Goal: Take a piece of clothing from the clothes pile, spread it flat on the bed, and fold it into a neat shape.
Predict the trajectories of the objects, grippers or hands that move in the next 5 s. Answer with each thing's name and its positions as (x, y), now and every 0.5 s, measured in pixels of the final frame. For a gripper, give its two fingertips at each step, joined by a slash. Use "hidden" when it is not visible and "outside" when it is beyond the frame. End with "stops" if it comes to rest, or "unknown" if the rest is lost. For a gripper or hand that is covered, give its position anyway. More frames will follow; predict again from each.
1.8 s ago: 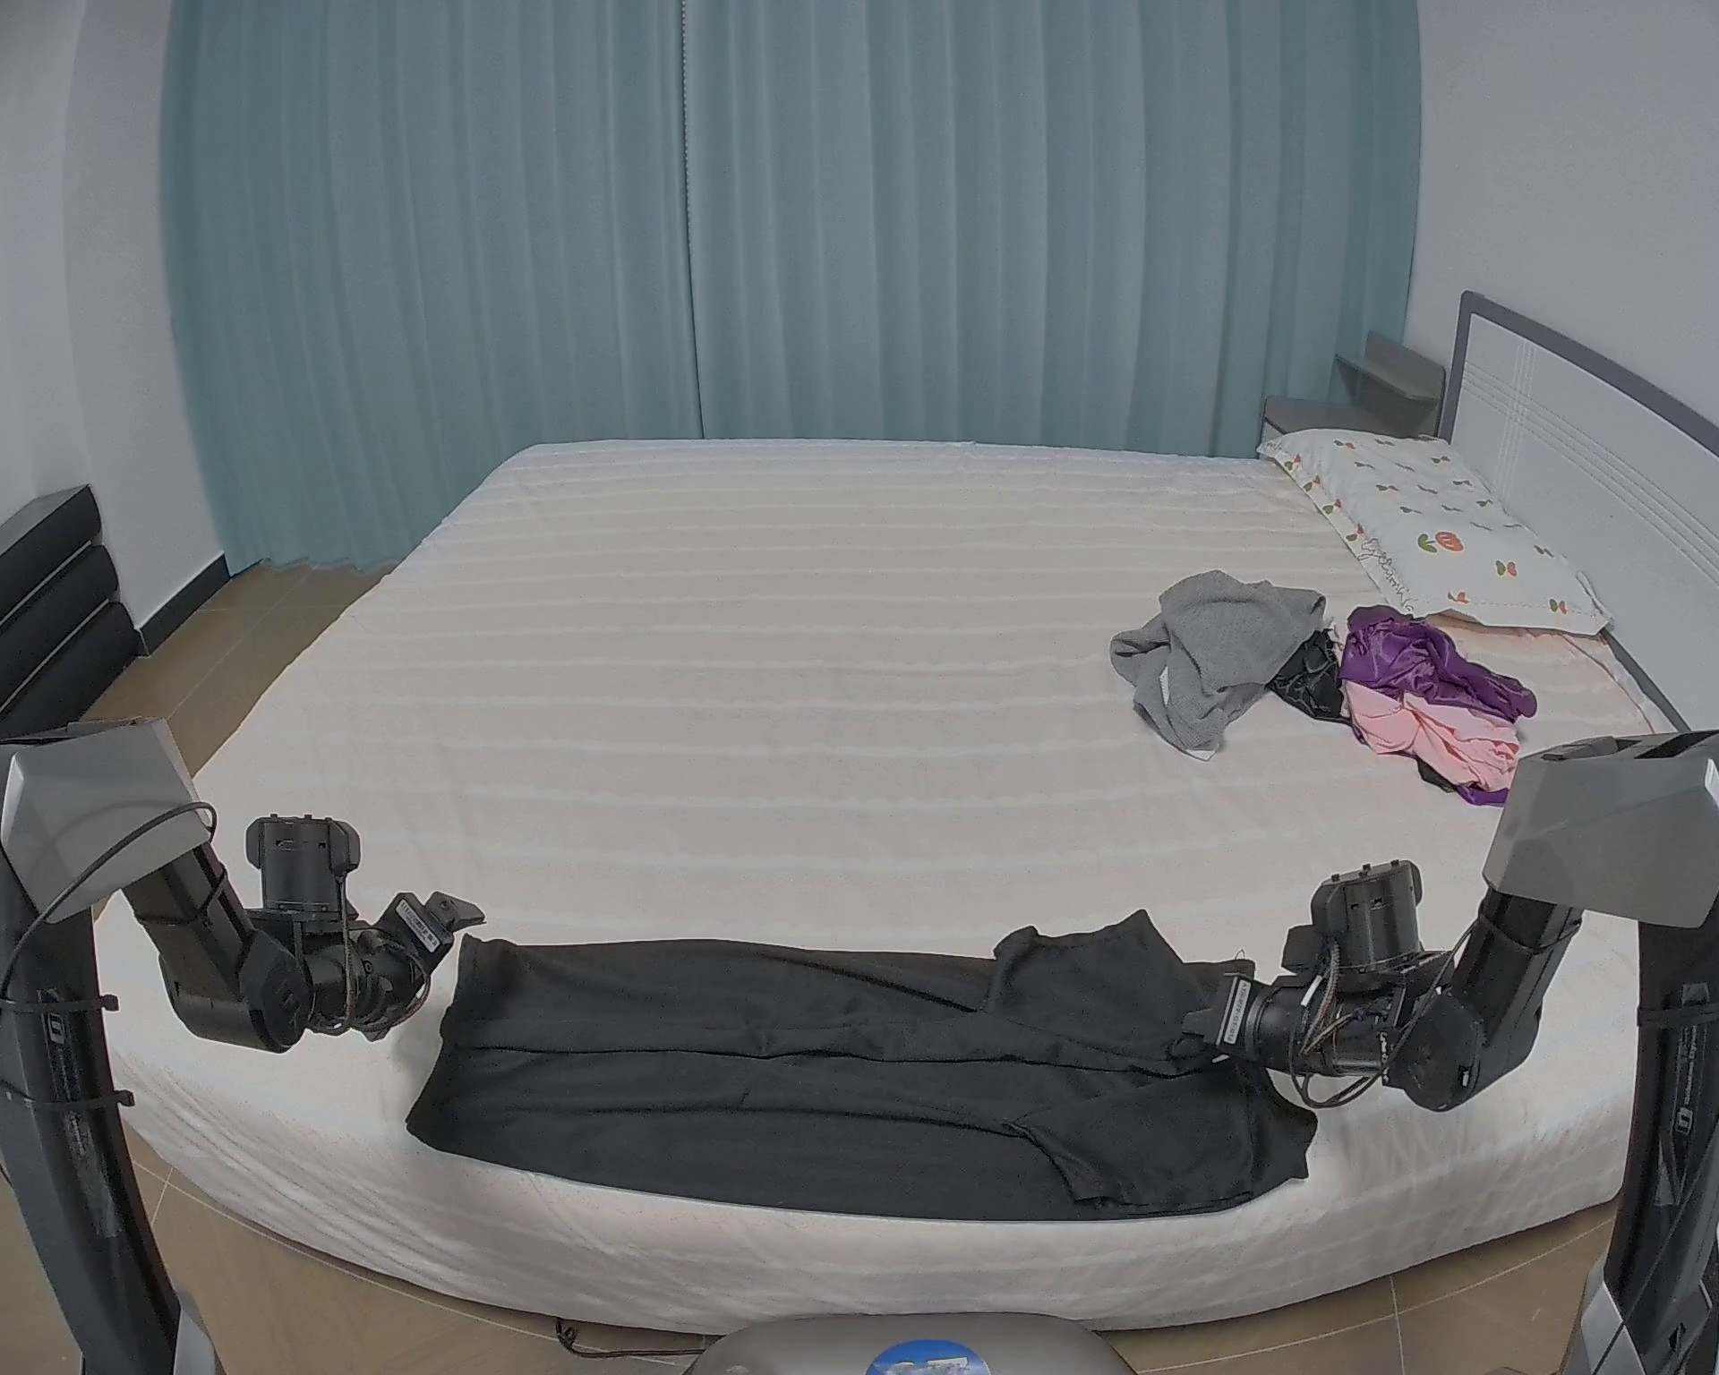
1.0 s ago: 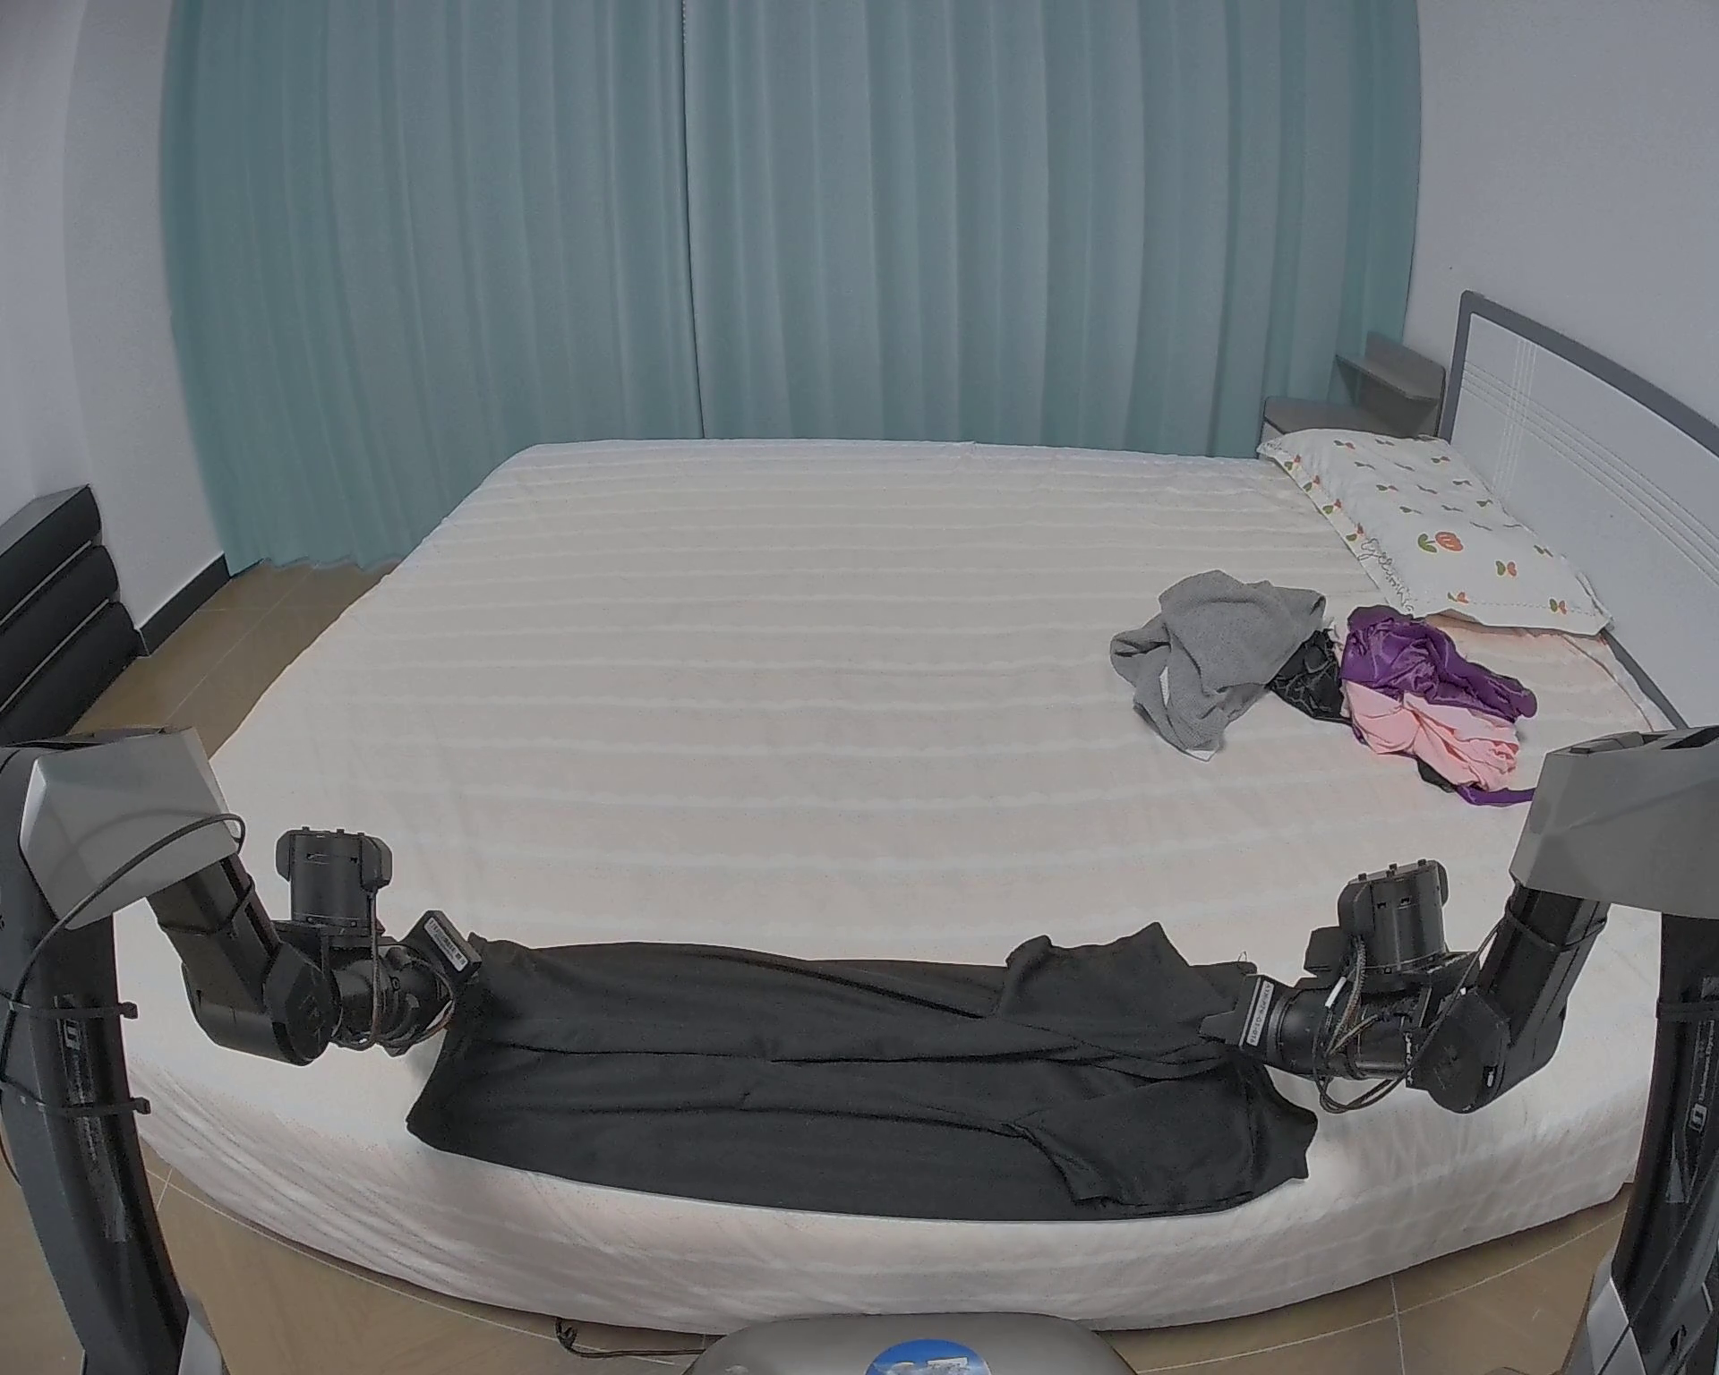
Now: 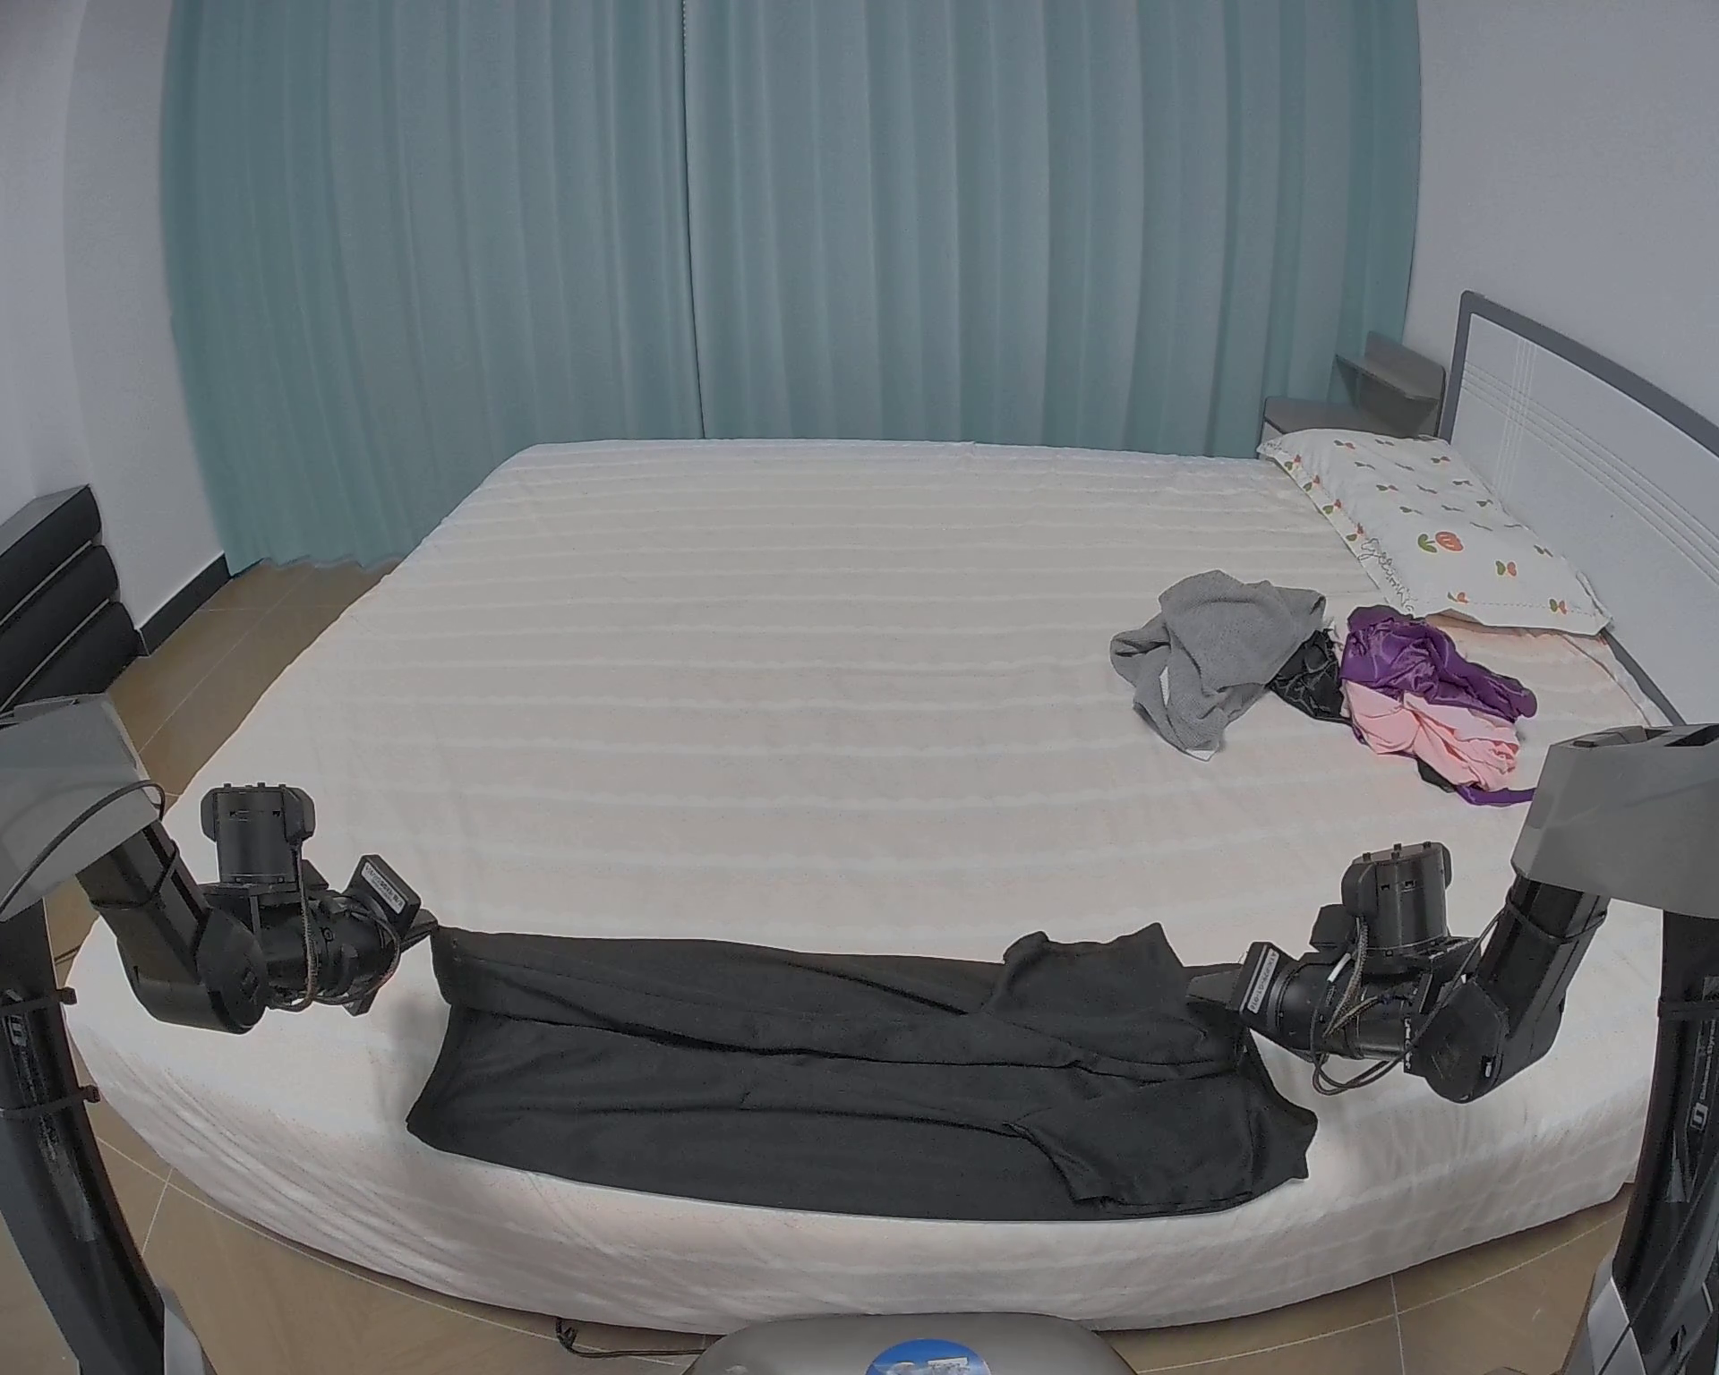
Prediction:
black shirt: (862, 1074) (862, 1074) (862, 1074) (873, 1059) (884, 1041) (876, 1047) (876, 1049) (876, 1050) (873, 1048) (857, 1033) (838, 1007)
robot's left gripper: (429, 927)/(432, 922) (429, 925)/(431, 920) (428, 927)/(431, 922) (427, 895)/(430, 890) (417, 773)/(419, 768) (450, 853)/(465, 823) (509, 848)/(572, 780) (517, 863)/(594, 815) (543, 880)/(565, 866) (508, 822)/(512, 819) (456, 775)/(459, 771)
robot's right gripper: (1195, 989)/(1223, 1007) (1181, 989)/(1258, 1054) (1193, 1029)/(1218, 1046) (1200, 957)/(1204, 961) (1202, 825)/(1206, 830) (1198, 912)/(1202, 916) (1188, 930)/(1193, 933) (1180, 934)/(1185, 937) (1178, 934)/(1182, 938) (1180, 919)/(1184, 923) (1169, 833)/(1174, 837)

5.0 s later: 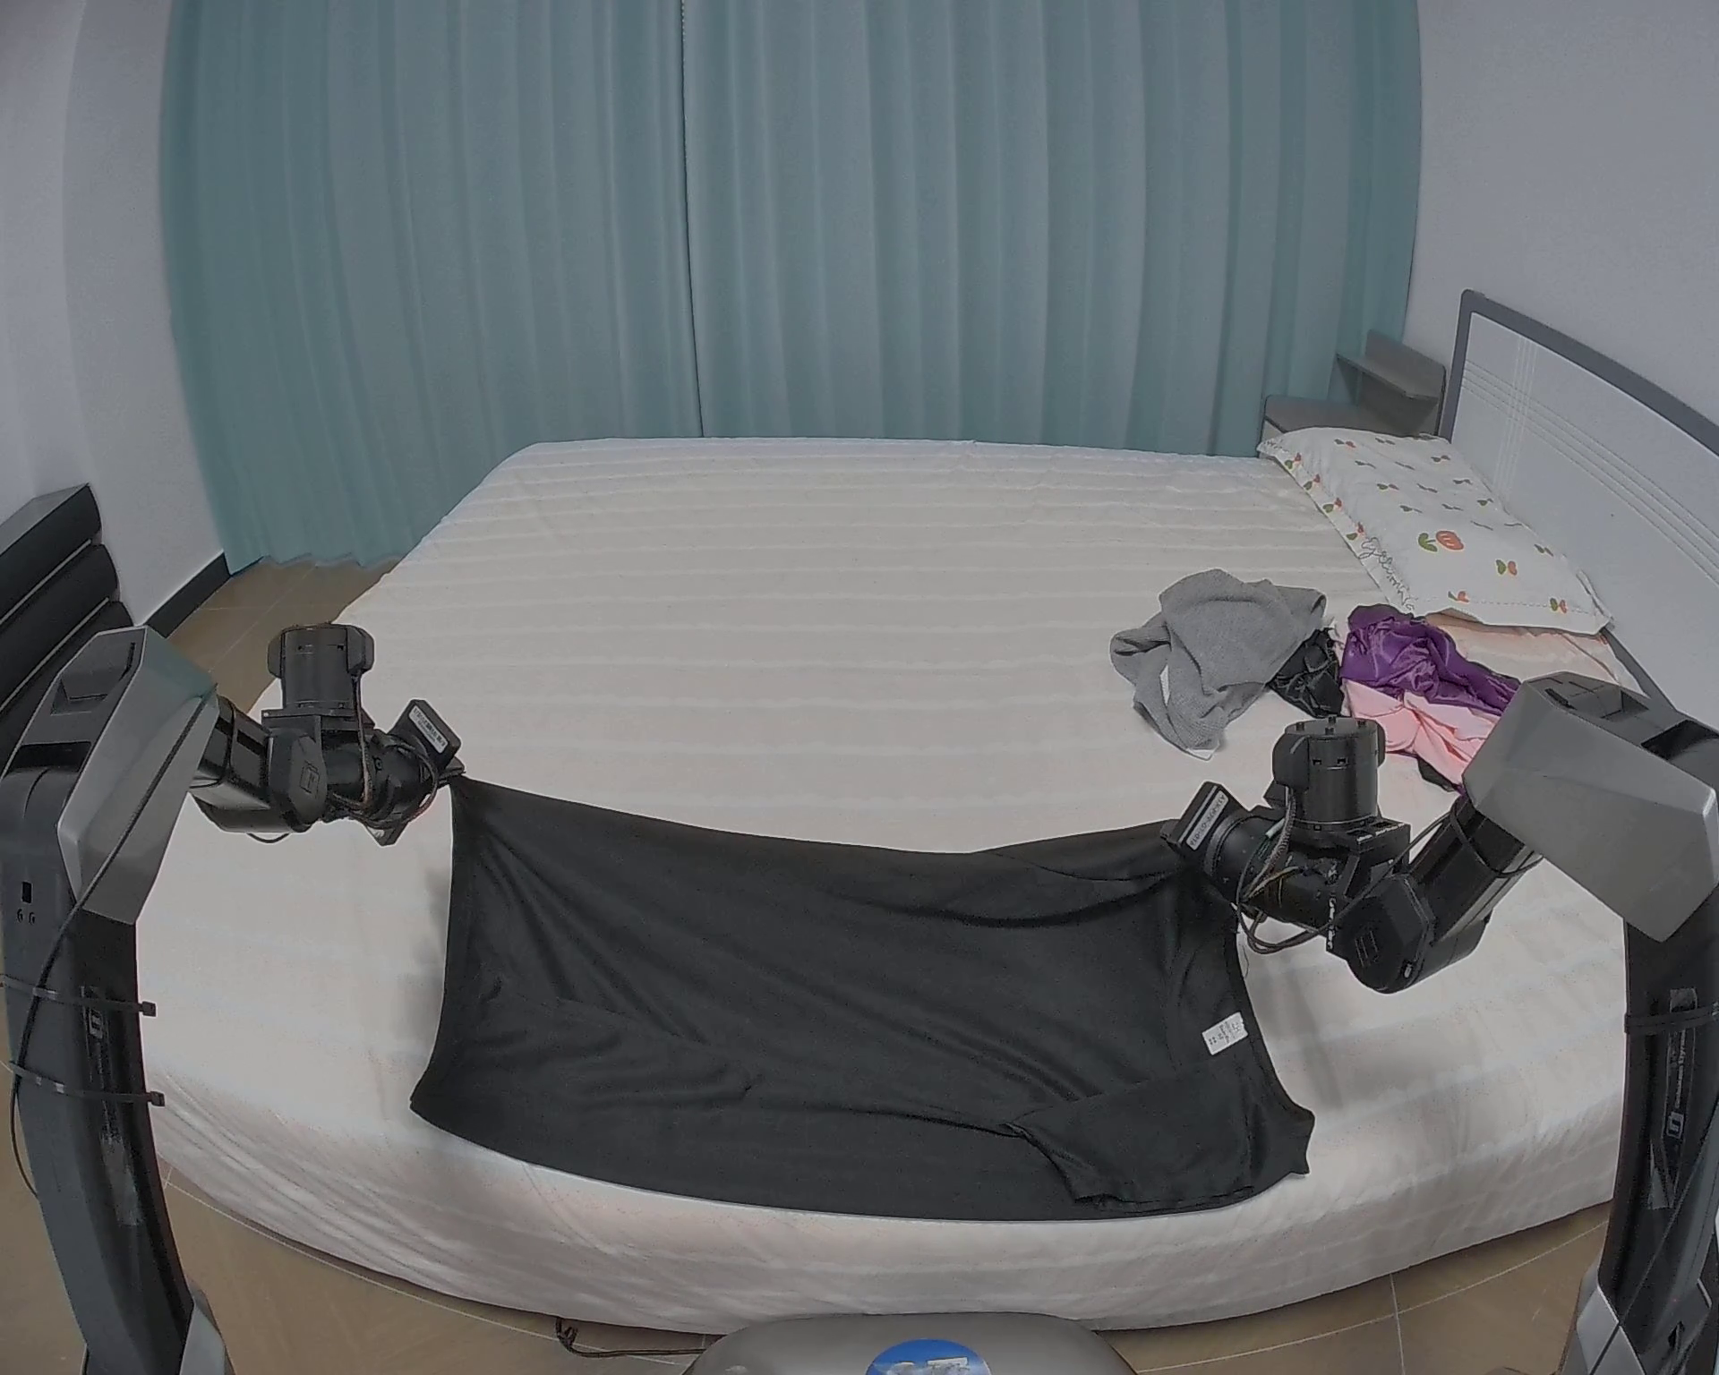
black shirt: (838, 1007) (848, 1029) (857, 1050) (861, 1061) stops
robot's left gripper: (456, 775)/(459, 771) (454, 794)/(457, 789) (446, 864)/(450, 860) (429, 931)/(432, 927) (419, 979)/(443, 960) (398, 961)/(467, 903) (471, 930)/(524, 893) (491, 908)/(495, 904) (483, 906)/(486, 902) (465, 950)/(530, 885) (494, 928)/(500, 923)
robot's right gripper: (1169, 833)/(1174, 837) (1181, 844)/(1185, 848) (1195, 919)/(1200, 922) (1212, 988)/(1216, 991) (1197, 1032)/(1228, 1043) (1202, 930)/(1279, 978) (1177, 934)/(1252, 981) (1208, 958)/(1214, 961) (1239, 920)/(1243, 924) (1208, 896)/(1272, 950) (1203, 900)/(1268, 957)

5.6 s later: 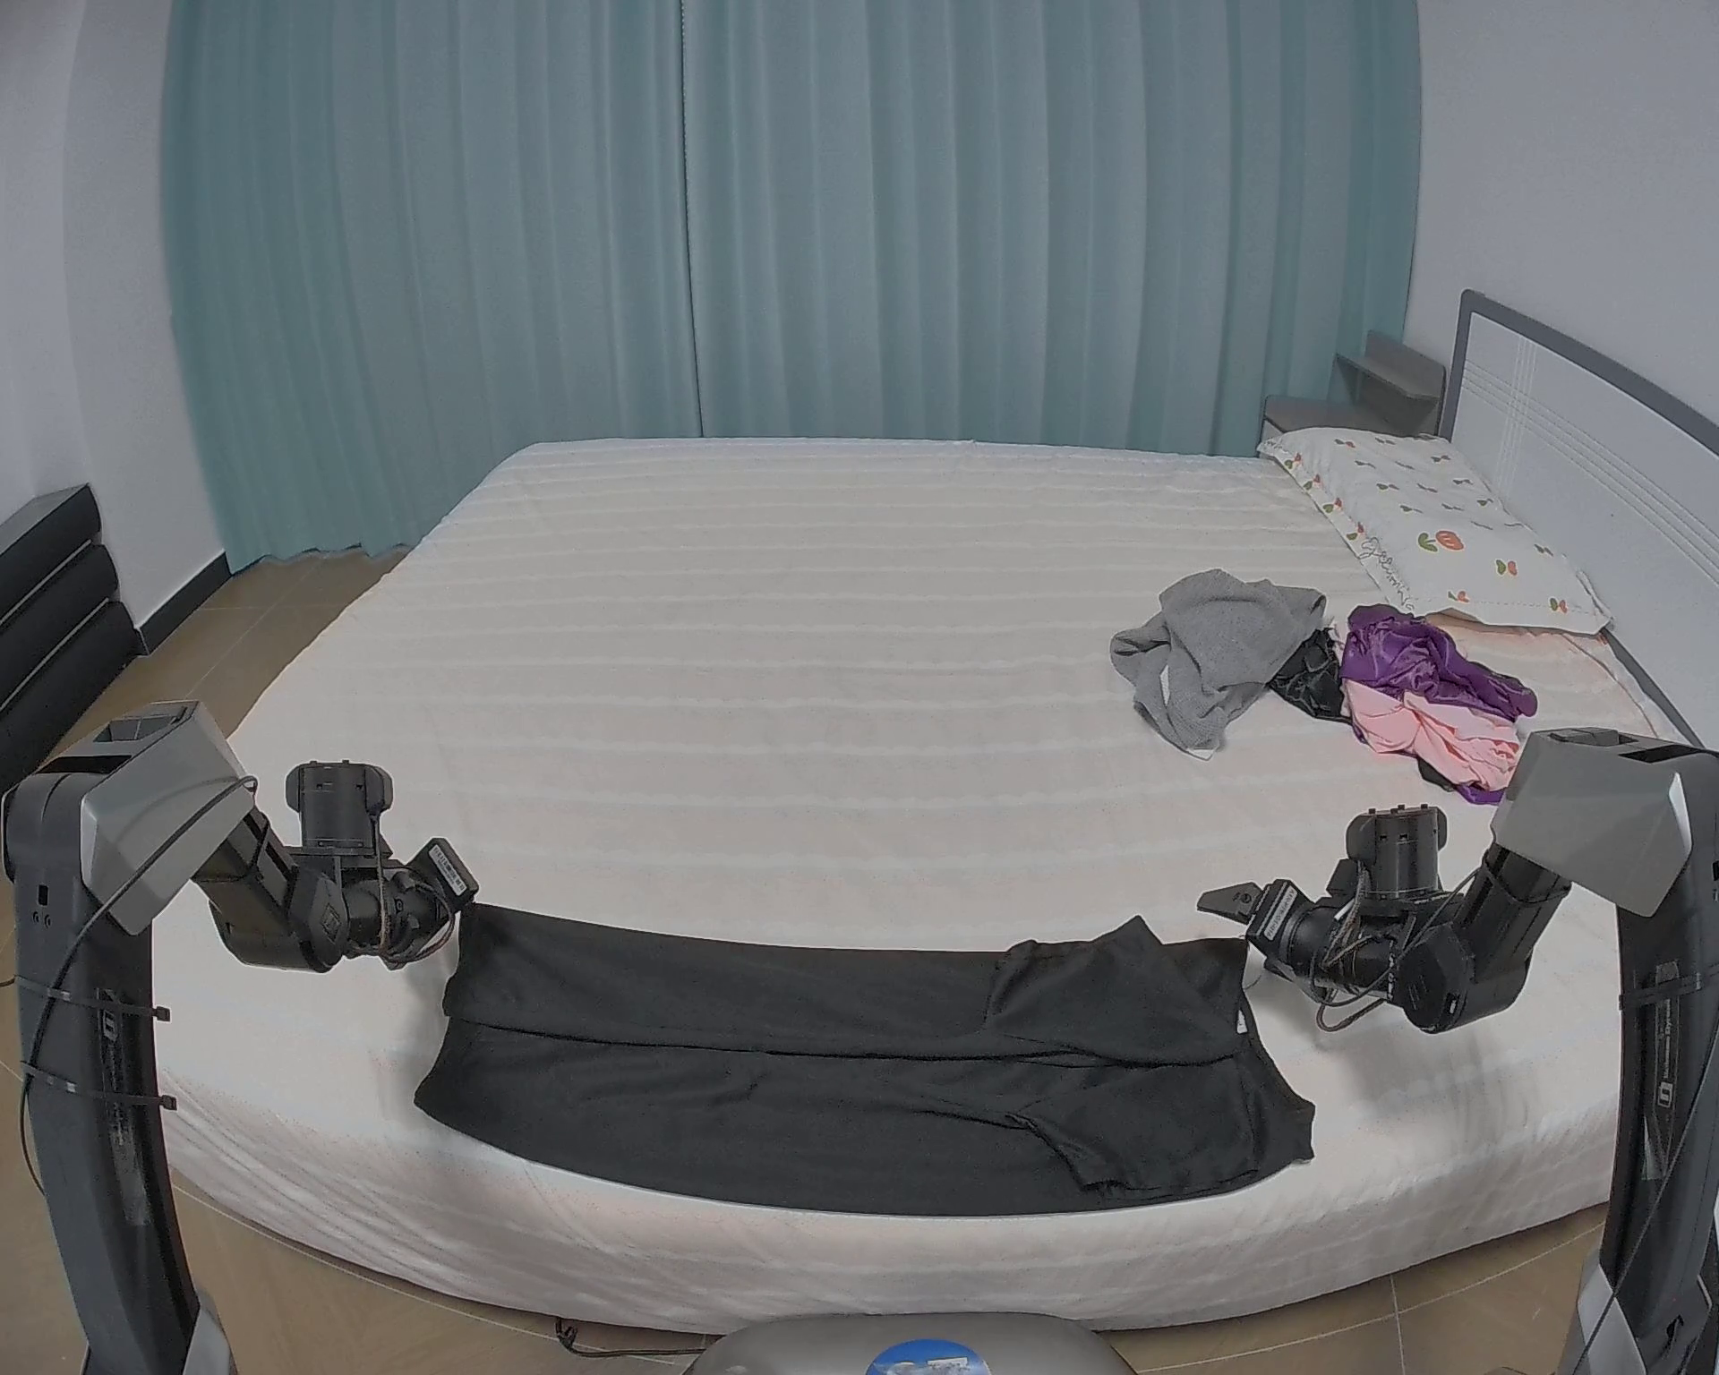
black shirt: (865, 1063) (866, 1064) (867, 1065) (868, 1066) (868, 1066) (868, 1066) (873, 1063) (870, 1042) (873, 1026) (839, 1032) (798, 1038)
robot's left gripper: (465, 902)/(469, 899) (455, 910)/(478, 887) (453, 962)/(520, 901) (454, 998)/(534, 965) (492, 1003)/(499, 1000) (486, 992)/(492, 989) (492, 972)/(498, 969) (492, 971)/(497, 968) (505, 954)/(511, 951) (529, 946)/(535, 941) (587, 911)/(594, 906)
robot's right gripper: (1206, 904)/(1270, 963) (1215, 907)/(1277, 970) (1244, 943)/(1301, 1010) (1240, 977)/(1296, 1044) stops

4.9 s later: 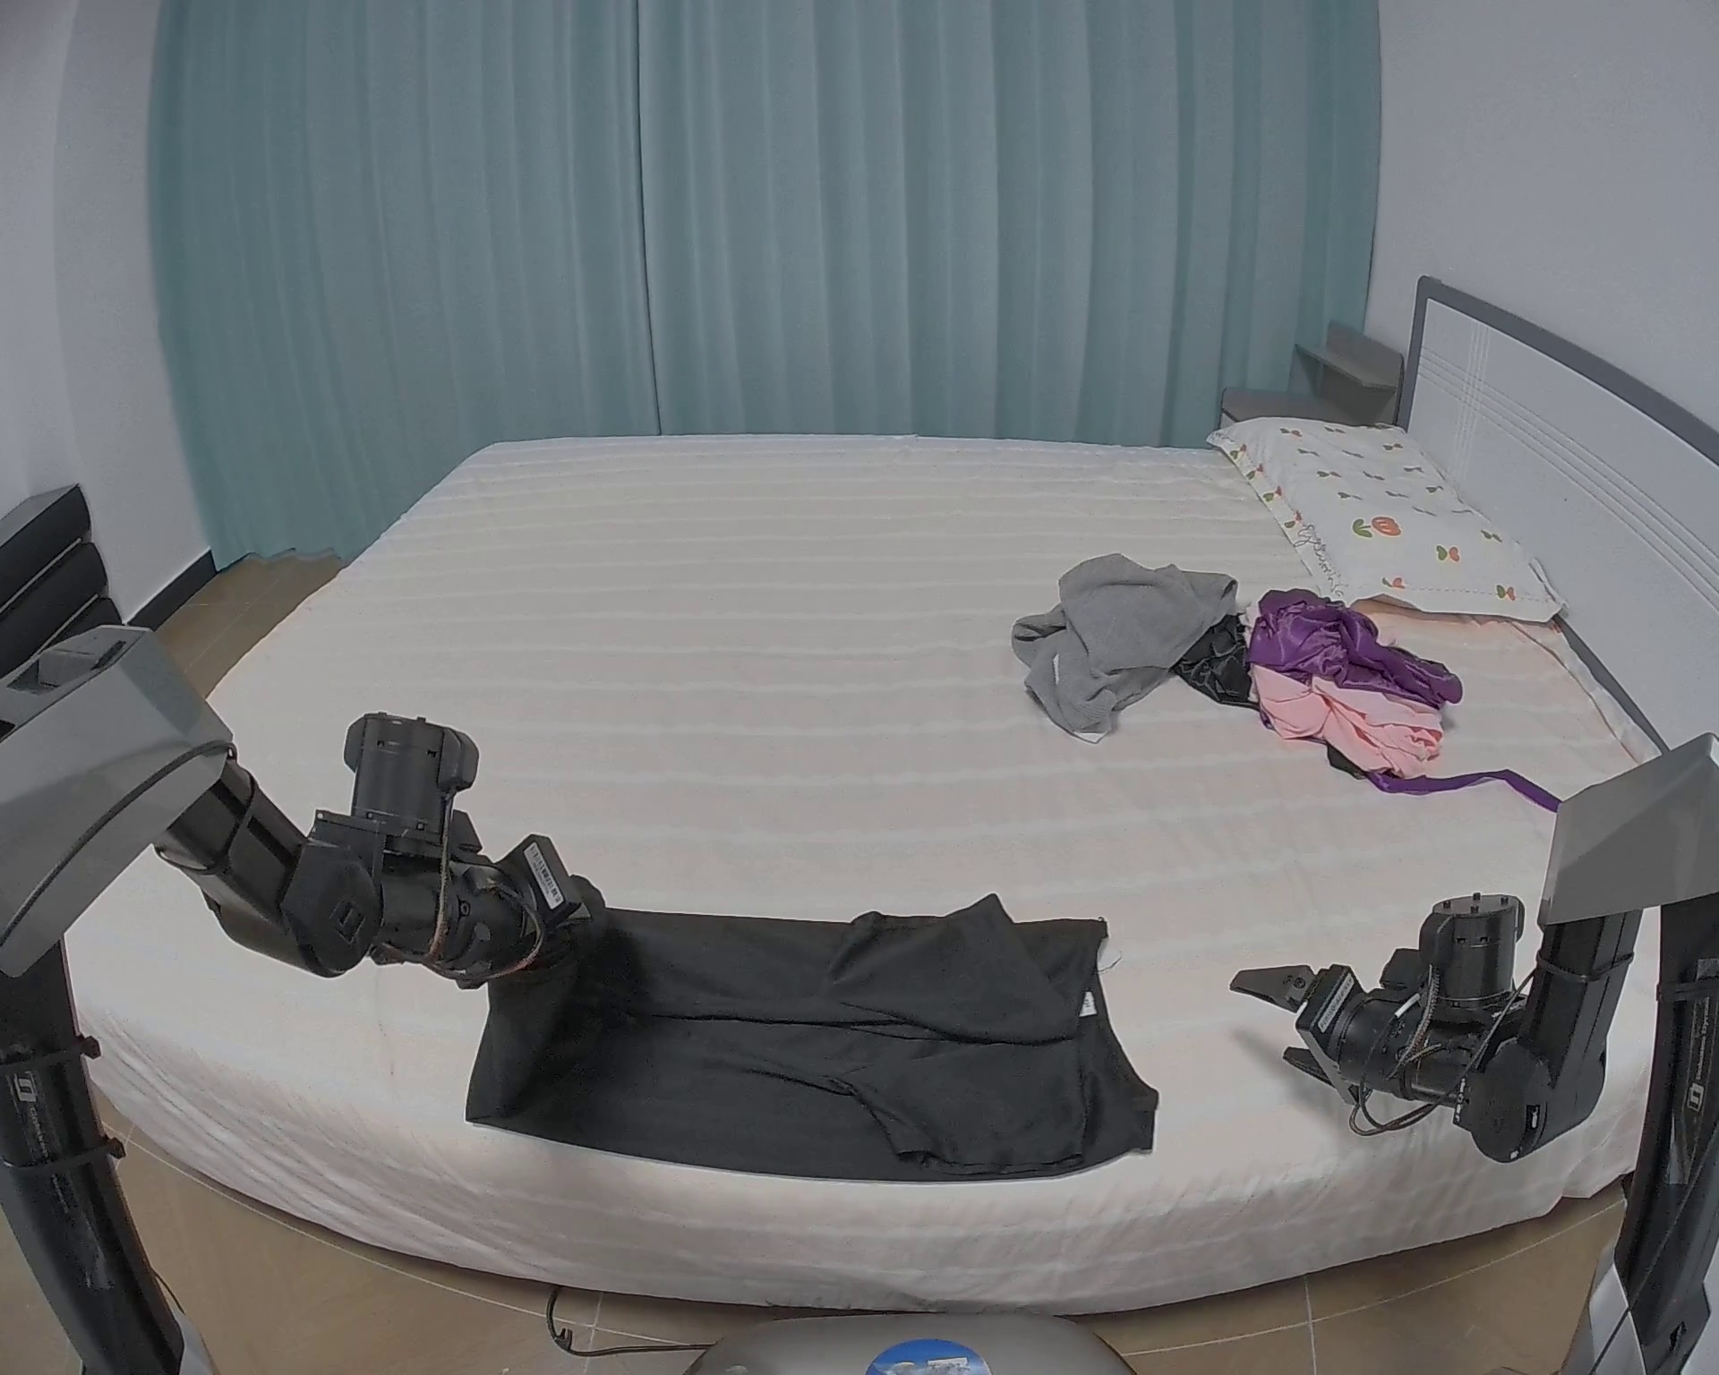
black shirt: (811, 1037) (744, 1043) (677, 1049) (659, 1059) (658, 1061) (709, 1061) (772, 1061) (890, 1061) (1021, 1059) (1058, 1074) (1056, 1074)
robot's left gripper: (574, 923)/(581, 918) (661, 882)/(668, 877) (764, 921)/(772, 916) (730, 962)/(845, 900) (647, 980)/(741, 893) (576, 1028)/(642, 920) (545, 1053)/(604, 945) (544, 1059)/(602, 951) stops
robot's right gripper: (1239, 982)/(1290, 1053) (1236, 985)/(1288, 1054) (1236, 986)/(1288, 1055) (1236, 986)/(1288, 1055) (1231, 990)/(1284, 1058) (1231, 996)/(1284, 1064) (1234, 1001)/(1287, 1069) (1158, 1026)/(1237, 1077) (1069, 1041)/(1185, 1056) (1096, 1038)/(1217, 1039) (1202, 1106)/(1318, 1099)

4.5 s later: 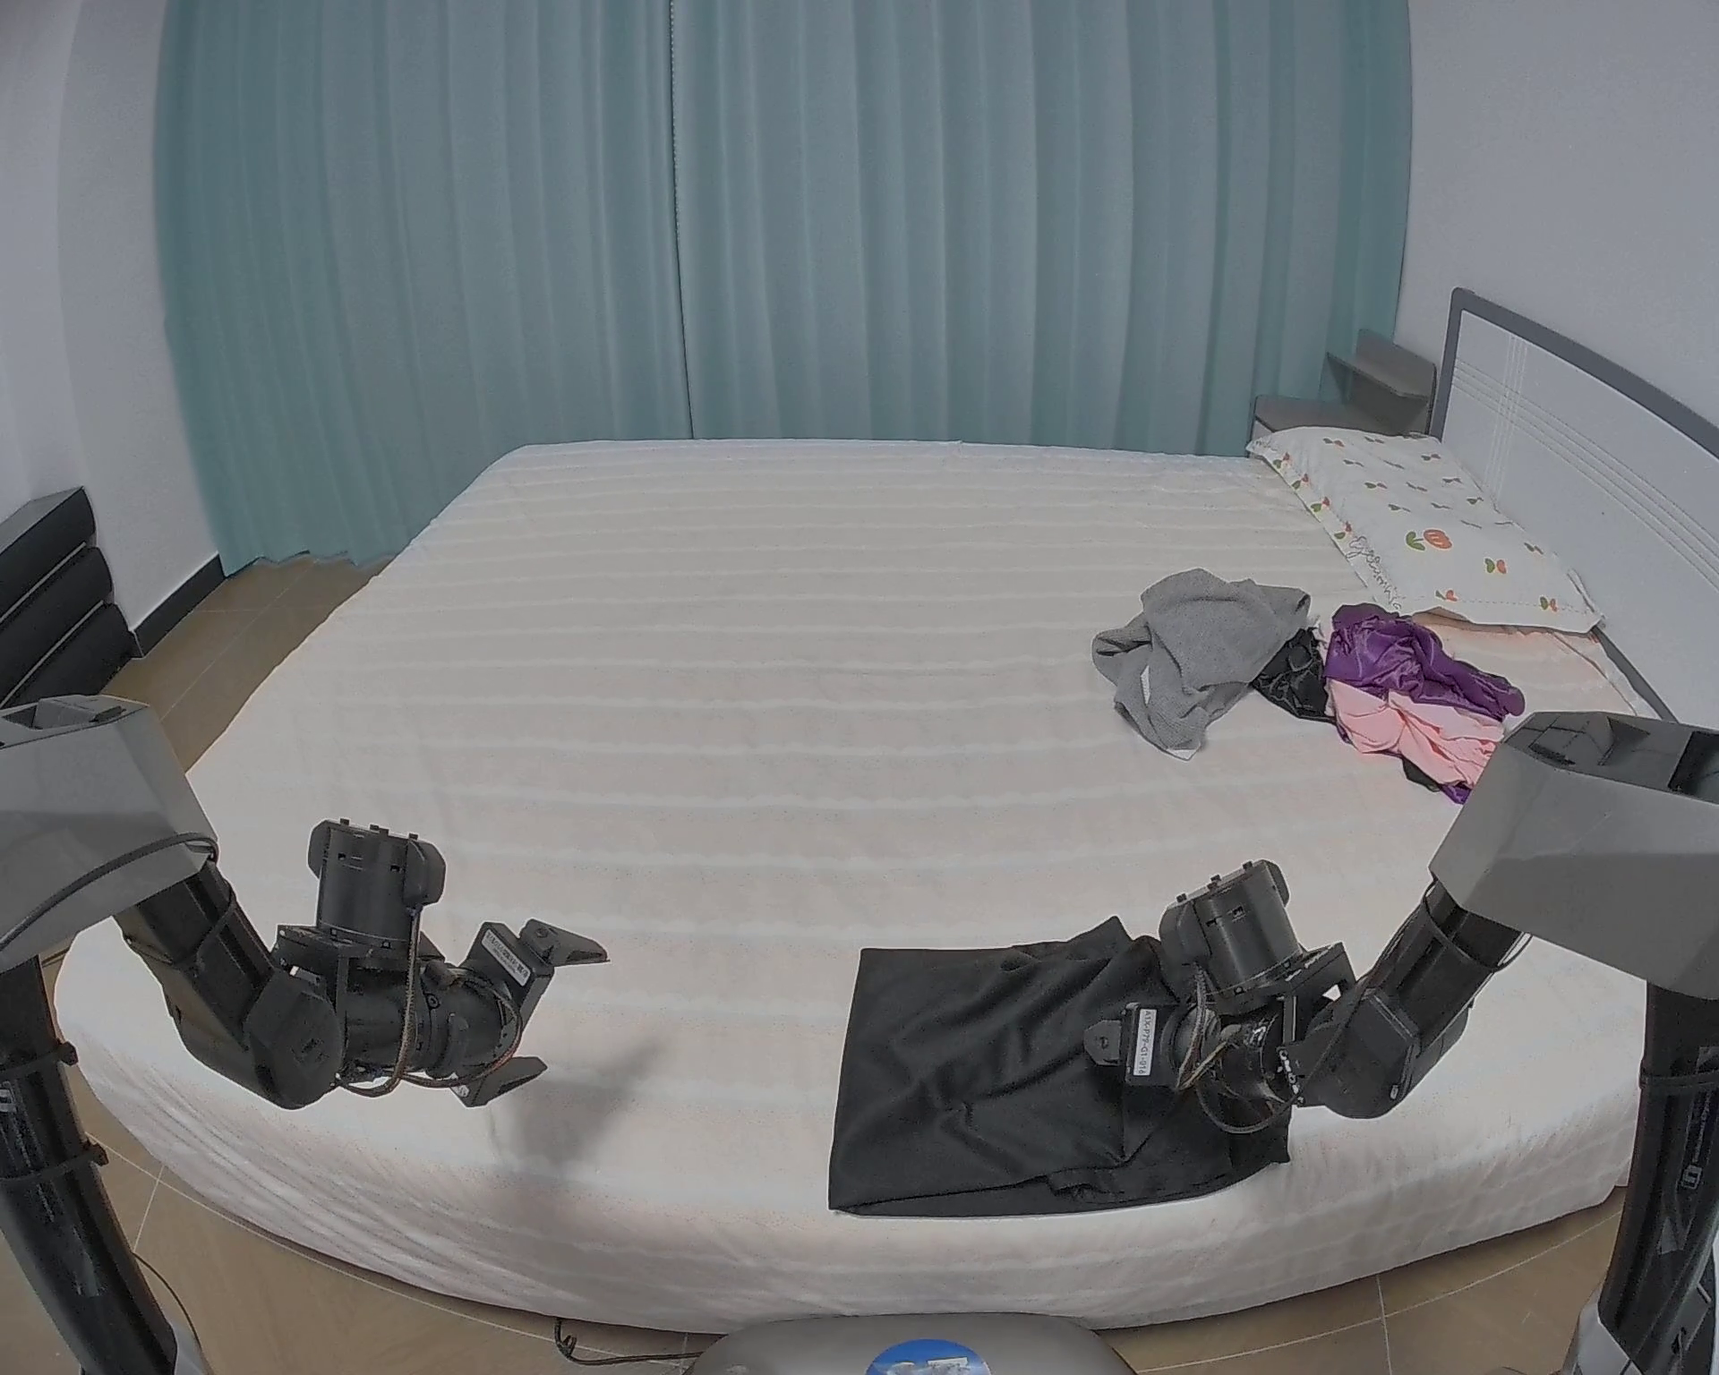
robot's right gripper: (1096, 1038)/(1217, 1039) (1202, 1106)/(1318, 1099) (1238, 1084)/(1345, 1091) (1183, 1056)/(1274, 1077) (1263, 1085)/(1269, 1086) (1278, 1129)/(1310, 1134) (1223, 1011)/(1315, 1038) (1190, 957)/(1254, 986) (1260, 954)/(1264, 957) (1228, 946)/(1293, 1005) (1217, 1000)/(1279, 1066)

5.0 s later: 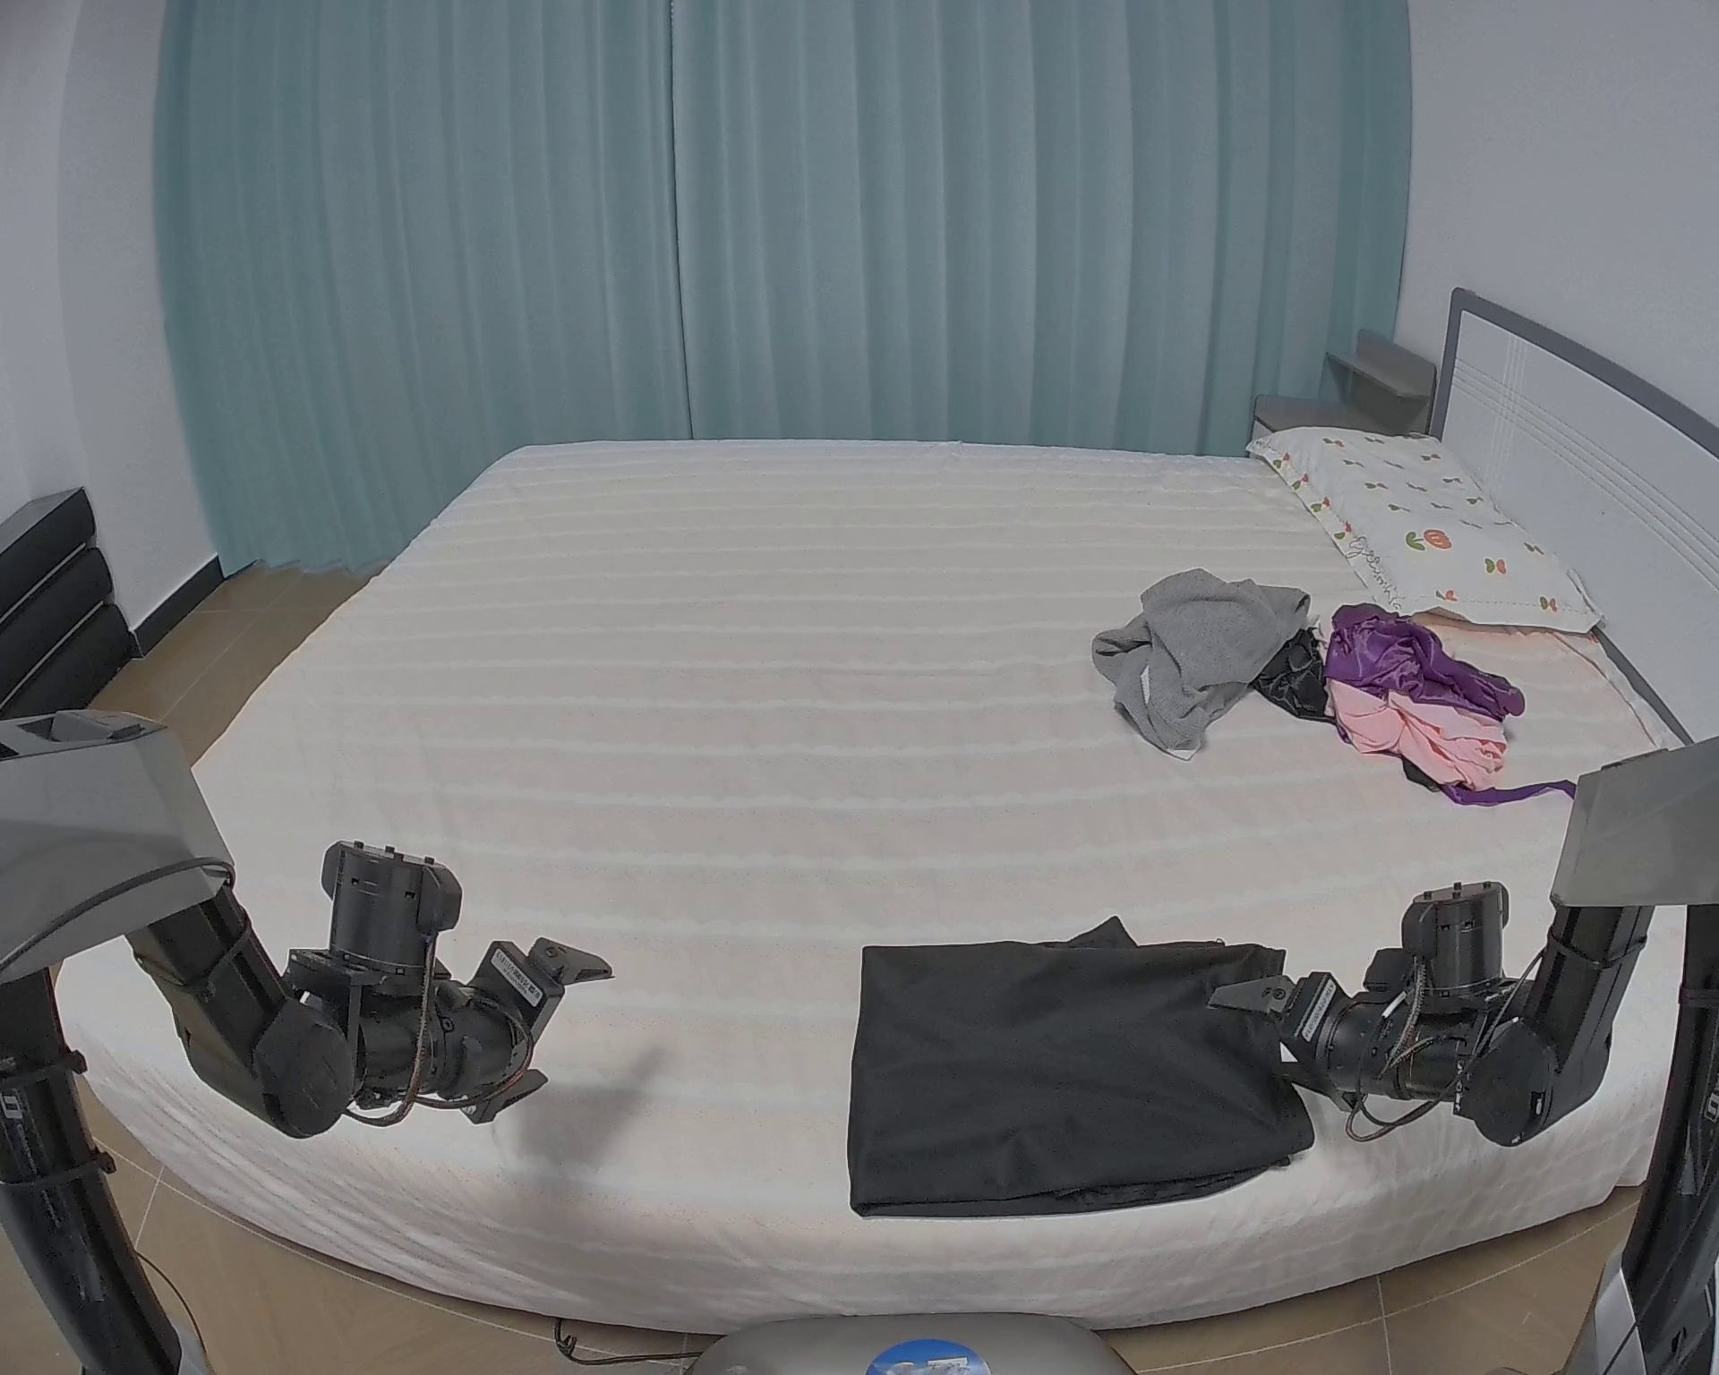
black shirt: (1072, 1074) (1069, 1074) (983, 1082) (956, 1098) stops
robot's left gripper: (541, 1075)/(602, 972) (556, 1090)/(619, 987) (569, 1097)/(636, 996) (647, 1020)/(735, 942) (720, 991)/(814, 931) (754, 970)/(759, 967) (751, 958)/(756, 955) (750, 958)/(756, 955) (723, 977)/(790, 935) (734, 983)/(810, 944) (751, 951)/(756, 948)
robot's right gripper: (1217, 1000)/(1279, 1066) (1207, 1012)/(1271, 1077) (1203, 1009)/(1267, 1072) (1163, 987)/(1240, 1041) (1122, 936)/(1199, 989) (1108, 948)/(1189, 996) (1112, 957)/(1195, 1003) (1153, 969)/(1161, 973) (1163, 959)/(1168, 963) (1161, 958)/(1167, 961) (1160, 942)/(1166, 945)

